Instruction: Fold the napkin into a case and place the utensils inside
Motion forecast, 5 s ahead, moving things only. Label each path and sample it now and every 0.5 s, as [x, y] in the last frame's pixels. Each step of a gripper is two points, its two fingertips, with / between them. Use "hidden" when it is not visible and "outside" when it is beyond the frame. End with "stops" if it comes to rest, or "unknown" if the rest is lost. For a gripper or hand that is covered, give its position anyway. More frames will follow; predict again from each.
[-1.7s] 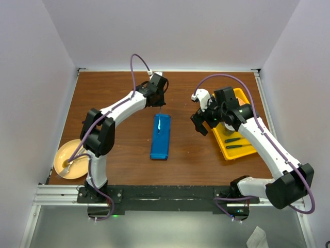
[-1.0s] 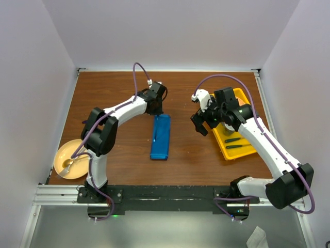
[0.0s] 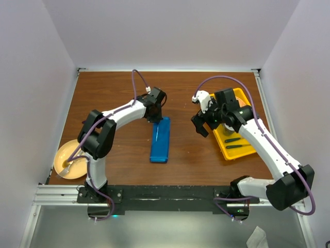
blue metallic fork: [157, 130] [157, 132] [157, 135] stops
purple knife: [102, 116] [102, 116] [102, 116] [102, 116] [102, 116] [102, 116] [102, 116] [102, 117] [109, 110] [123, 96] [140, 97]
robot's left gripper: [158, 122]/[158, 122] [157, 124]/[157, 124] [157, 129]/[157, 129] [155, 132]/[158, 132] [131, 89]/[138, 91] [94, 101]/[98, 106] [97, 112]/[98, 116] [98, 117]/[99, 120] [104, 115]/[104, 116] [122, 94]/[122, 94] [137, 99]/[138, 99]
robot's right gripper: [197, 131]/[208, 117] [197, 132]/[208, 118] [197, 132]/[208, 119] [196, 133]/[207, 120] [195, 130]/[206, 117] [191, 128]/[201, 116] [189, 126]/[199, 114] [188, 123]/[198, 111] stops

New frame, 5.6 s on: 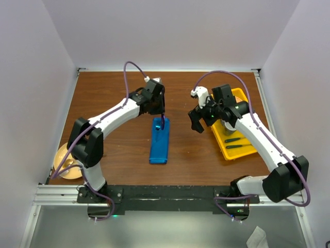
purple knife: [163, 110] [163, 115] [163, 121] [163, 125] [163, 128] [163, 131] [162, 134] stops
robot's left gripper: [162, 112]/[162, 112] [162, 118]/[163, 118] [162, 122]/[163, 122] [163, 127]/[164, 127] [162, 130]/[163, 130] [163, 132]/[164, 131] [163, 134]/[164, 134] [161, 137]/[164, 137] [164, 115]/[167, 115] [165, 110]/[165, 110] [166, 103]/[166, 103]
robot's right gripper: [192, 128]/[204, 116] [194, 130]/[206, 118] [194, 131]/[206, 120] [195, 133]/[206, 121] [195, 134]/[207, 122] [196, 135]/[207, 123] stops

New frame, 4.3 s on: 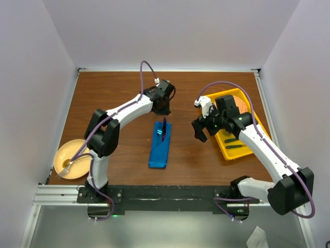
robot's left gripper: [164, 114]/[166, 114] [168, 104]/[168, 104] [163, 106]/[163, 106] [160, 107]/[160, 107] [161, 108]/[161, 108] [162, 110]/[162, 110] [164, 113]/[164, 113] [165, 113]/[165, 114] [166, 115]/[166, 116] [167, 118]/[167, 118] [166, 120]/[166, 120]
robot's right gripper: [195, 136]/[207, 124] [195, 136]/[206, 124] [194, 135]/[203, 127] [178, 129]/[184, 129] [172, 124]/[176, 125] [170, 123]/[173, 124] stops

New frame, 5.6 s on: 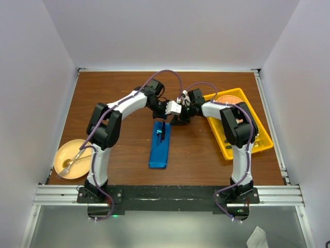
robot's left gripper: [167, 118]/[167, 118] [164, 122]/[164, 122] [166, 127]/[166, 127] [163, 134]/[163, 134] [164, 136]/[164, 136] [163, 138]/[163, 138] [164, 141]/[164, 141] [167, 125]/[167, 125] [166, 118]/[166, 118] [165, 118]/[165, 118] [166, 122]/[165, 122]

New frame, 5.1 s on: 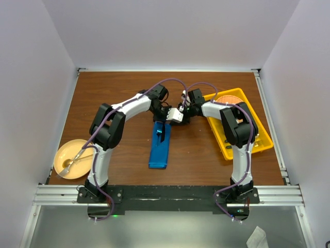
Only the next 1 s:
robot's left gripper: [166, 122]/[166, 122] [166, 124]/[166, 125] [158, 95]/[160, 103]

